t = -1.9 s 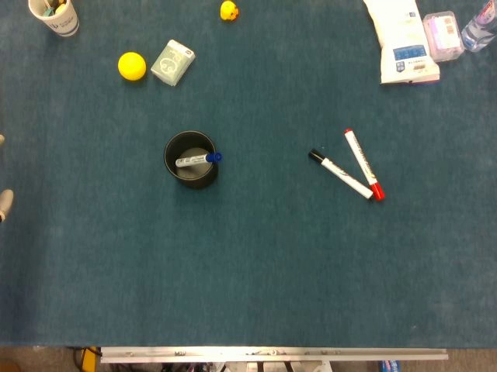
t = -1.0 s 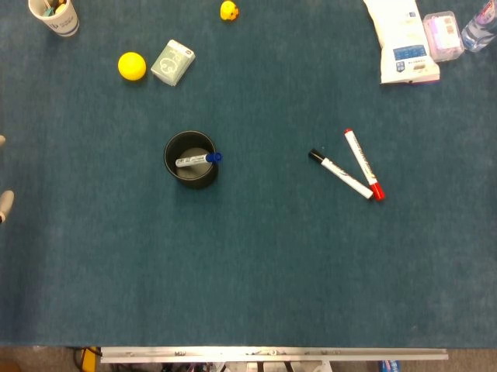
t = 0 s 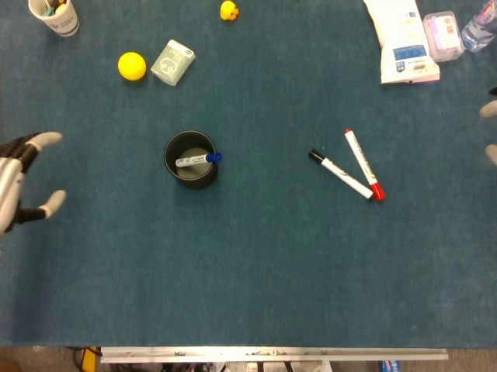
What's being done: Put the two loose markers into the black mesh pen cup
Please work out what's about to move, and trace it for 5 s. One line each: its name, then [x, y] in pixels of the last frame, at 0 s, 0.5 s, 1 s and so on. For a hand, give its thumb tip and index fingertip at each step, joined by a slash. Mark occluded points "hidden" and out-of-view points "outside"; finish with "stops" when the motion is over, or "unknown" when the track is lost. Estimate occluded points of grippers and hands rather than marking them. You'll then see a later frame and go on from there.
black mesh pen cup: [191, 160] [191, 160] [191, 160] [191, 160] [195, 160] [195, 156] [189, 155] [184, 165] [175, 171] [164, 172] [160, 172]
blue-capped marker: [198, 160] [198, 160] [198, 160] [198, 160] [202, 161] [202, 155] [197, 154] [191, 172] [182, 179] [171, 180] [167, 179]
left robot hand: [64, 191]/[61, 136] [139, 189]/[139, 122] [172, 184]/[178, 119] [184, 184]/[190, 124] [195, 184]/[203, 129] [196, 181]/[199, 126] [190, 181]/[195, 125] [183, 195]/[194, 136] [174, 201]/[186, 142] [165, 203]/[175, 143] [161, 203]/[170, 142]
right robot hand: [487, 148]/[481, 114] outside outside outside outside outside outside [424, 181]/[410, 159] [410, 189]/[391, 170] [397, 193]/[377, 175] [384, 186]/[365, 173]

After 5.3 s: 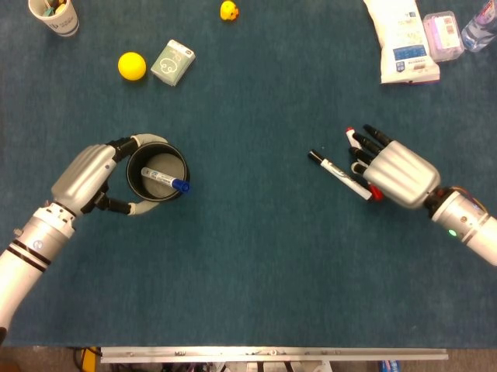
black mesh pen cup: [158, 172] [158, 172] [159, 172] [173, 169] [190, 168] [208, 171] [222, 173] [231, 172] [228, 169] [222, 166] [214, 165]
blue-capped marker: [165, 179] [165, 179] [166, 179] [179, 176] [197, 175] [214, 178] [228, 180] [235, 180] [230, 179] [222, 179] [214, 178]
red-capped marker: [364, 164] [374, 160] [386, 160] [377, 159] [344, 160] [294, 163] [264, 166] [251, 168] [241, 172] [230, 173] [222, 171]
left robot hand: [159, 202]/[168, 142] [159, 202]/[168, 142] [160, 202]/[169, 142] [173, 198]/[182, 138] [190, 197]/[200, 138] [207, 199]/[218, 142] [220, 200]/[232, 144] [228, 200]/[241, 143] [226, 197]/[239, 139] [219, 194]/[232, 137] [212, 193]/[224, 136]
right robot hand: [375, 180]/[357, 171] [376, 177]/[360, 173] [381, 179]/[366, 172] [372, 178]/[367, 168] [344, 176]/[343, 164] [301, 174]/[298, 160] [270, 175]/[268, 161] [259, 179]/[250, 147] [281, 185]/[264, 133] [339, 186]/[322, 152] [385, 191]/[362, 171]

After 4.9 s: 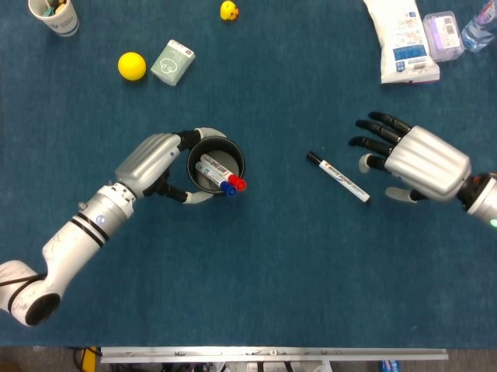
black mesh pen cup: [216, 166] [207, 164] [203, 161] [200, 158] [196, 156] [195, 154] [196, 153] [201, 159] [221, 168] [236, 170] [241, 170]
blue-capped marker: [216, 178] [207, 176] [203, 174] [200, 171] [197, 169] [196, 168] [196, 167] [202, 171] [221, 181] [235, 183] [241, 183]
red-capped marker: [224, 172] [214, 169] [211, 168] [207, 165] [204, 162] [204, 161] [204, 160] [209, 164] [229, 175] [243, 177] [248, 177]
black-capped marker: [339, 177] [339, 177] [338, 177] [336, 178] [335, 182] [340, 180] [344, 175] [332, 164] [304, 155] [269, 160] [257, 164]
left robot hand: [214, 194]/[226, 136] [205, 191]/[217, 134] [202, 190]/[213, 132] [198, 187]/[209, 129] [195, 185]/[206, 126] [195, 184]/[205, 125] [195, 183]/[206, 123] [200, 187]/[210, 129] [218, 197]/[231, 139] [231, 198]/[246, 142] [237, 198]/[250, 140]
right robot hand: [386, 191]/[364, 170] [380, 188]/[353, 172] [363, 188]/[340, 179] [352, 187]/[331, 183] [344, 186]/[326, 187] [344, 185]/[328, 185] [346, 185]/[330, 178] [328, 171]/[325, 161] [300, 160]/[297, 148] [265, 166]/[262, 154] [253, 167]/[247, 148]

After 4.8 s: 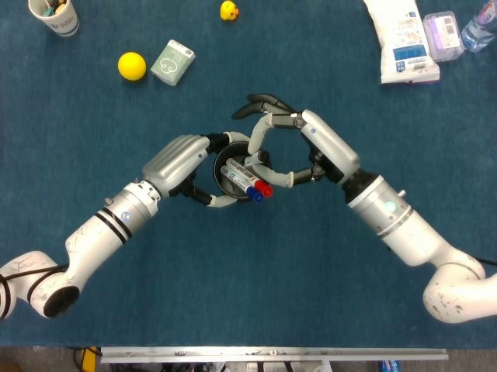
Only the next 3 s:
black mesh pen cup: [241, 171] [241, 169] [228, 169] [220, 171] [216, 171] [212, 169] [212, 169]
blue-capped marker: [241, 184] [239, 181] [226, 181] [218, 183] [215, 183] [210, 180] [210, 180]
red-capped marker: [249, 177] [247, 176] [234, 176] [225, 177] [222, 178] [218, 176] [217, 175]
black-capped marker: [256, 159] [259, 170] [244, 170] [235, 172] [231, 173] [227, 172] [226, 171]
left robot hand: [237, 199]/[251, 141] [236, 196]/[248, 138] [224, 196]/[236, 140] [216, 196]/[228, 143] [213, 198]/[226, 141] [192, 190]/[207, 123] [165, 177]/[179, 107]
right robot hand: [253, 165]/[251, 153] [252, 170]/[242, 140] [309, 148]/[302, 113] [346, 134]/[342, 96] [354, 132]/[351, 94] [375, 124]/[371, 91] [401, 115]/[392, 91]

